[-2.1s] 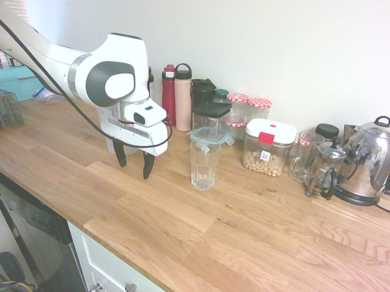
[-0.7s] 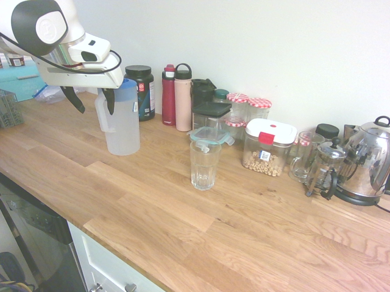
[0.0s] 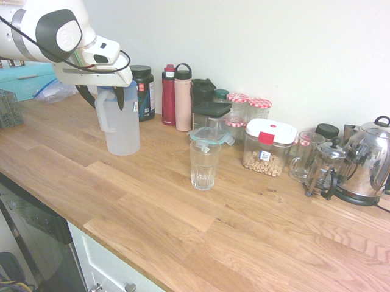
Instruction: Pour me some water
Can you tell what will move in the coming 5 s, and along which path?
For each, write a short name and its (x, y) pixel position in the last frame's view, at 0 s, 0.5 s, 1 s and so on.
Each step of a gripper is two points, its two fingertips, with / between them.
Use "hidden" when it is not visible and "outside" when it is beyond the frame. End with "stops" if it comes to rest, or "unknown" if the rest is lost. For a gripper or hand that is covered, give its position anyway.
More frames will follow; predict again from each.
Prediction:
translucent pitcher with blue lid: (119, 117) (119, 117) (119, 118) (117, 118) (114, 110) (125, 125) (134, 137) (144, 149) (183, 174) (213, 182) (226, 182)
gripper: (121, 106)/(96, 104) (117, 107)/(102, 106) (113, 108)/(106, 107) (109, 108)/(107, 108) (106, 97)/(103, 97) (114, 109)/(111, 109) (119, 115)/(115, 115) (132, 129)/(128, 128) (189, 156)/(184, 156) (233, 156)/(229, 156) (243, 150)/(240, 151)

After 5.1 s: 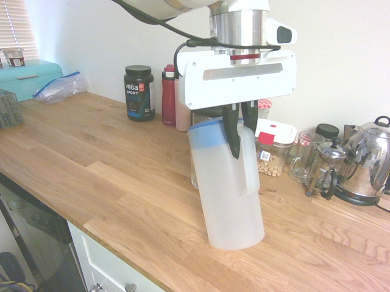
translucent pitcher with blue lid: (227, 182) (236, 180) (248, 174) (246, 171) (242, 164) (233, 148) (229, 130) (242, 119) (204, 106) (139, 93) (102, 100)
gripper: (244, 149)/(240, 150) (248, 144)/(245, 145) (255, 133)/(253, 134) (250, 131)/(248, 132) (247, 133)/(245, 134) (245, 112)/(242, 114) (240, 98)/(235, 99) (249, 106)/(244, 106) (194, 97)/(190, 97) (121, 80)/(118, 80) (87, 91)/(85, 91)

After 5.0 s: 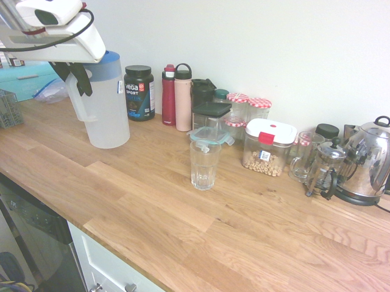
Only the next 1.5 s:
translucent pitcher with blue lid: (102, 100) (107, 107) (111, 113) (115, 119)
gripper: (87, 91)/(85, 91) (95, 105)/(93, 105) (102, 111)/(100, 111) (105, 110)/(102, 110)

